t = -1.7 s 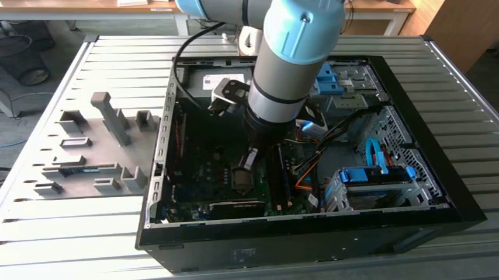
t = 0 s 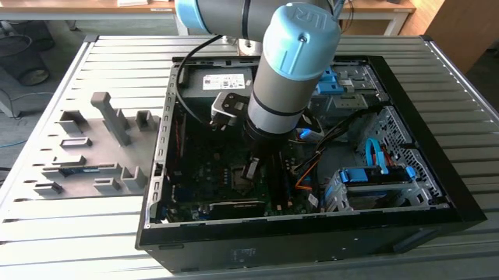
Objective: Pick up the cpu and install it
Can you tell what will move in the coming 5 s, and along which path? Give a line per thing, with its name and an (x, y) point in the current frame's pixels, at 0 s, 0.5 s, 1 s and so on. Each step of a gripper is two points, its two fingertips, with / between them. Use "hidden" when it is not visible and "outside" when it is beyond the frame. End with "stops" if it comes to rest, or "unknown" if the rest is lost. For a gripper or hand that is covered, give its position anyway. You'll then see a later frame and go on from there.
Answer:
gripper: (253, 174)/(253, 174) (253, 171)/(253, 171) (253, 165)/(253, 165) (256, 164)/(256, 164) (262, 162)/(262, 163) (267, 161)/(267, 161) (267, 155)/(267, 155) (267, 153)/(267, 153) (271, 153)/(271, 153) (279, 153)/(279, 154) (279, 153)/(279, 154)

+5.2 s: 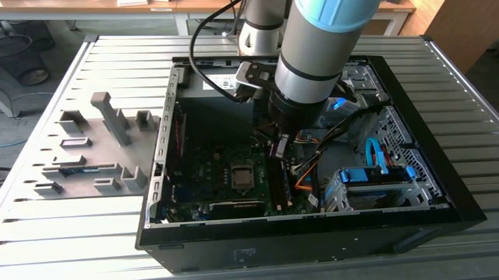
gripper: (279, 153)/(279, 154) (279, 153)/(279, 153) (275, 152)/(275, 152) (273, 148)/(273, 148) (271, 141)/(271, 142) (266, 136)/(266, 136) (261, 136)/(261, 137) (259, 138)/(259, 138) (259, 142)/(259, 142) (259, 148)/(259, 148) (259, 149)/(259, 149)

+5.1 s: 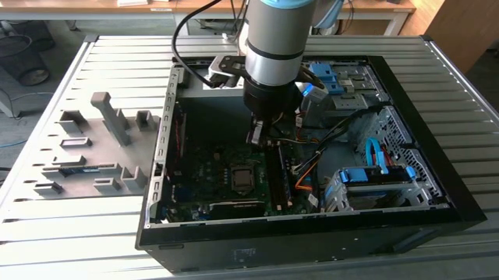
metal CPU socket lever: (254, 153) (254, 153) (254, 153) (254, 154) (254, 154) (254, 155) (254, 157) (254, 158) (255, 160) (255, 162) (255, 165)
gripper: (259, 149)/(259, 149) (259, 150)/(259, 150) (258, 150)/(258, 150) (258, 154)/(258, 154) (258, 155)/(258, 155) (258, 157)/(258, 157) (258, 159)/(258, 159) (258, 161)/(258, 161) (258, 163)/(258, 163) (258, 166)/(258, 166) (258, 170)/(258, 170)

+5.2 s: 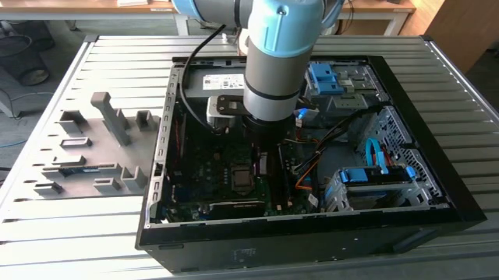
metal CPU socket lever: (255, 166) (256, 169) (256, 173) (256, 176) (257, 179) stops
gripper: (258, 172)/(258, 172) (258, 175)/(258, 175) (258, 179)/(258, 179) (259, 184)/(259, 184) (259, 188)/(259, 188) (259, 189)/(259, 189) (259, 189)/(259, 189) (260, 190)/(260, 190) stops

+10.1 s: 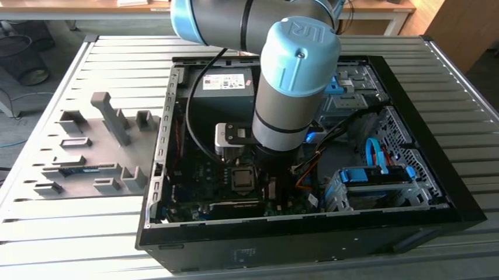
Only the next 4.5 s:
gripper: (264, 190)/(264, 190) (264, 190)/(264, 190) (264, 190)/(264, 190) (264, 189)/(264, 189) (265, 188)/(265, 188) (265, 184)/(265, 184) (265, 185)/(265, 185) (262, 183)/(262, 183) (252, 182)/(252, 182) (249, 181)/(249, 181)

